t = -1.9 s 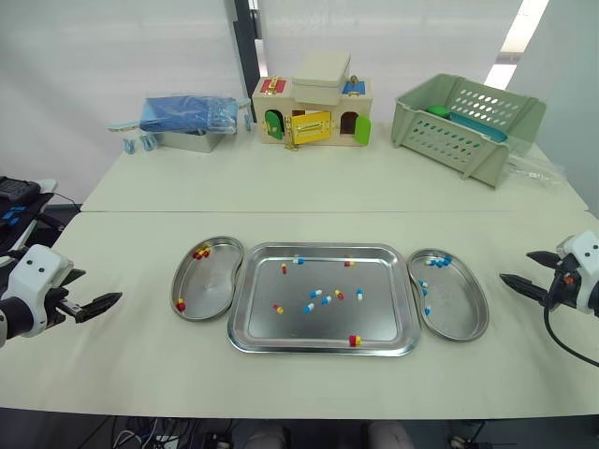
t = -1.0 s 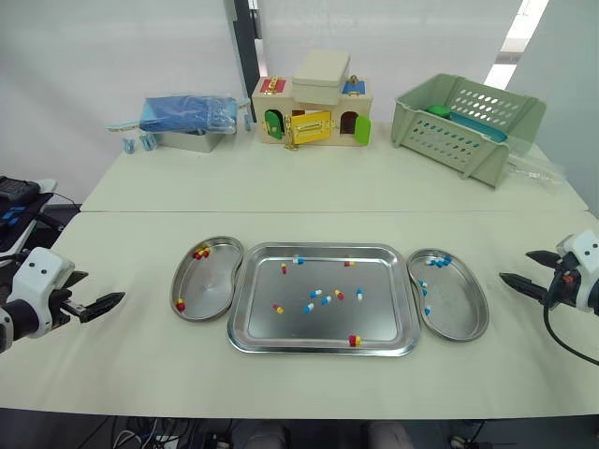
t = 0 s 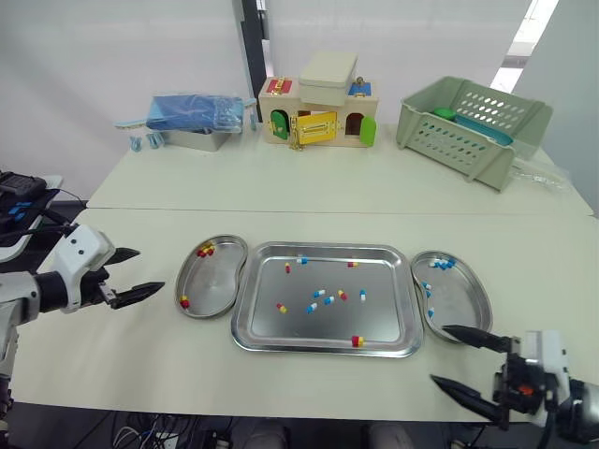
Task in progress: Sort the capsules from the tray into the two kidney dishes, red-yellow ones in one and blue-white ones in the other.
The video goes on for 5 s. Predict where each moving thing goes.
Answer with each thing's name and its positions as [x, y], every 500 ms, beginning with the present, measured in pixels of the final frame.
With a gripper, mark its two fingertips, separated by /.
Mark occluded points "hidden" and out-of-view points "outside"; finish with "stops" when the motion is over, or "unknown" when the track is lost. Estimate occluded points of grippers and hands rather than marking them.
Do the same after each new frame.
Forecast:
red-yellow capsule: [282, 308] [283, 308] [283, 308] [283, 308] [284, 309] [285, 312] [242, 289] [205, 278] [203, 265] [196, 281] [191, 285]
left gripper: [141, 253]/[166, 283] [227, 250]/[235, 292] [279, 280]/[269, 325] [290, 285]/[278, 327] [285, 305]/[284, 312] [287, 310]/[285, 317] [244, 286]/[244, 293] [207, 276]/[209, 287] [205, 260]/[217, 294] [207, 259]/[221, 295] [136, 270]/[162, 297]
right gripper: [441, 327]/[430, 375] [426, 348]/[408, 399] [428, 359]/[410, 412] [429, 358]/[409, 410] [429, 365]/[408, 416] [430, 364]/[409, 414] [421, 364]/[405, 420] [412, 356]/[402, 417] [413, 356]/[402, 415] [413, 357]/[402, 415] [473, 316]/[456, 357]

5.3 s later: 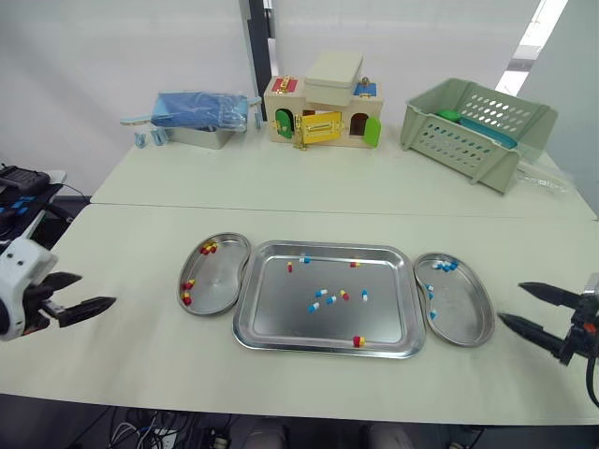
red-yellow capsule: [290, 267] [291, 267] [294, 266] [292, 266] [291, 267] [291, 267] [291, 267] [291, 268] [262, 267] [217, 269] [202, 270]
left gripper: [82, 277]/[117, 299] [72, 302]/[109, 322] [141, 268]/[166, 297] [247, 255]/[256, 291] [282, 254]/[286, 289] [289, 257]/[294, 289] [291, 259]/[294, 279] [291, 263]/[293, 276] [263, 263]/[264, 272] [217, 265]/[220, 273] [201, 264]/[210, 280]
right gripper: [518, 284]/[497, 313] [533, 275]/[510, 300] [498, 306]/[479, 344] [452, 329]/[430, 372] [434, 333]/[409, 374] [429, 338]/[402, 380] [428, 337]/[401, 379] [426, 338]/[399, 379] [421, 342]/[398, 389] [417, 345]/[401, 398] [420, 346]/[406, 399]

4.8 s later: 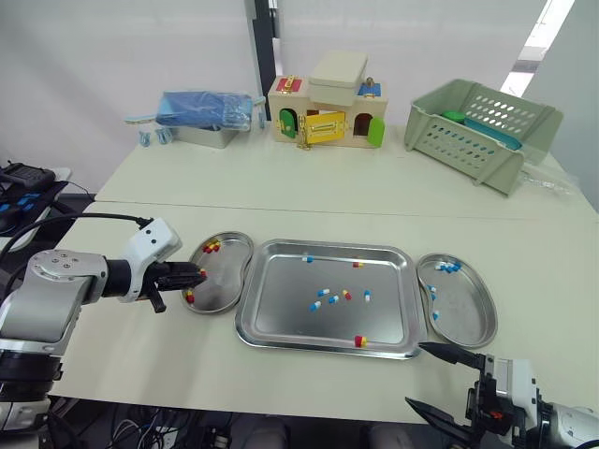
red-yellow capsule: [193, 283] [193, 283] [192, 283] [192, 283] [195, 282] [195, 283] [195, 284] [195, 283] [193, 283] [184, 289] [180, 290]
red-yellow capsule: [203, 273] [201, 266] [197, 264] [196, 264] [199, 263] [199, 265] [199, 265] [199, 265] [198, 265] [188, 268] [183, 270]
left gripper: [201, 268]/[205, 278] [201, 259]/[216, 282] [150, 267]/[176, 293] [72, 298]/[107, 319] [106, 311]/[139, 337] [171, 318]/[201, 354] [198, 333]/[232, 373] [205, 339]/[242, 380] [201, 338]/[243, 375] [197, 344]/[242, 379] [195, 346]/[240, 380]
right gripper: [417, 344]/[404, 398] [422, 349]/[408, 401] [465, 325]/[449, 369] [527, 287]/[505, 316] [537, 283]/[514, 309] [543, 280]/[521, 306] [549, 276]/[527, 303] [456, 218]/[447, 256] [330, 237]/[326, 273] [304, 253]/[302, 275] [300, 254]/[297, 274]

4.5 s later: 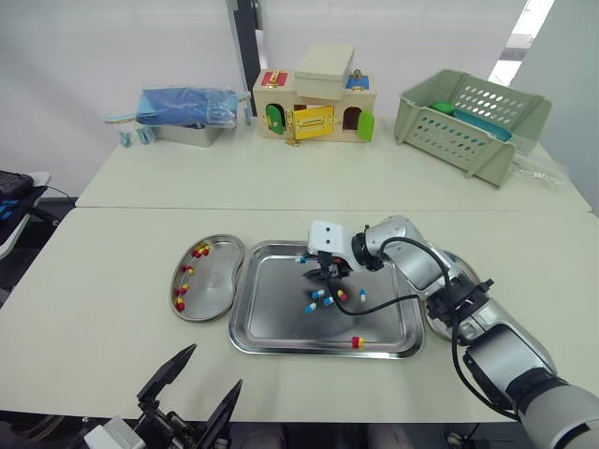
blue-white capsule: [300, 260] [298, 260] [295, 260] [294, 261] [294, 261] [349, 256] [433, 276] [449, 300] [437, 319] stops
left gripper: [197, 344]/[241, 379] [195, 346]/[240, 380] [194, 347]/[239, 381] [193, 347]/[238, 380] [192, 346]/[237, 379] [206, 342]/[243, 390] [228, 341]/[249, 404] [234, 337]/[252, 400] [218, 334]/[241, 392] [184, 331]/[215, 381] [169, 334]/[203, 379]
right gripper: [303, 254]/[301, 275] [300, 254]/[297, 274] [297, 254]/[293, 272] [296, 256]/[293, 268] [296, 257]/[294, 263] [351, 252]/[350, 261] [433, 273]/[431, 280] [460, 280]/[452, 298] [486, 269]/[467, 302] [535, 264]/[513, 292] [547, 262]/[524, 289]

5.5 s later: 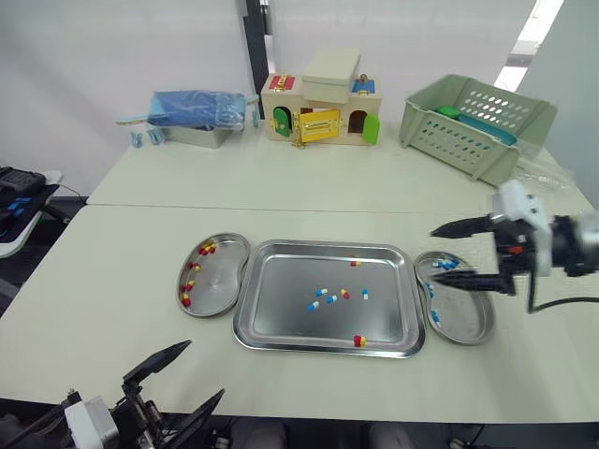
blue-white capsule: [313, 306] [313, 306] [312, 306] [312, 306] [313, 307] [339, 283] [458, 292] [447, 299] stops
left gripper: [192, 340]/[225, 389] [207, 342]/[241, 389] [214, 340]/[250, 387] [216, 341]/[252, 389] [215, 344]/[250, 391] [231, 351]/[259, 406] [254, 334]/[275, 393] [255, 335]/[276, 396] [241, 330]/[268, 386] [191, 337]/[227, 382] [182, 350]/[219, 394]
right gripper: [430, 234]/[430, 277] [312, 268]/[316, 312] [301, 293]/[305, 315] [307, 298]/[312, 321] [308, 302]/[311, 311] [336, 279]/[337, 286] [454, 289]/[453, 296] [461, 283]/[455, 299] [486, 261]/[471, 295] [539, 254]/[518, 283] [516, 248]/[498, 277]

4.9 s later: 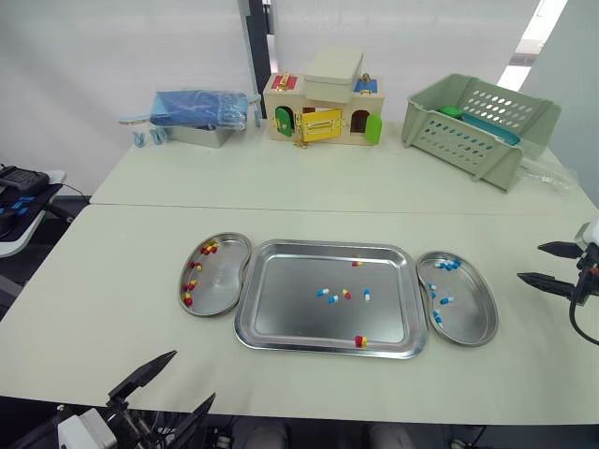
blue-white capsule: [323, 292] [322, 292] [321, 292] [321, 292] [318, 291] [315, 288] [331, 282] [409, 271] [437, 281] [464, 292] [475, 297]
left gripper: [177, 351]/[215, 393] [202, 349]/[235, 398] [224, 343]/[254, 397] [235, 326]/[267, 378] [233, 327]/[266, 378] [233, 332]/[265, 384] [234, 337]/[265, 389] [244, 340]/[271, 397] [244, 337]/[271, 394] [243, 334]/[271, 390] [225, 341]/[256, 393]
right gripper: [537, 247]/[517, 274] [432, 253]/[425, 290] [341, 262]/[344, 302] [315, 276]/[316, 297] [316, 281]/[316, 294] [314, 284]/[315, 292] [332, 278]/[333, 287] [415, 267]/[414, 276] [458, 271]/[452, 290] [500, 275]/[489, 305] [538, 271]/[523, 302]

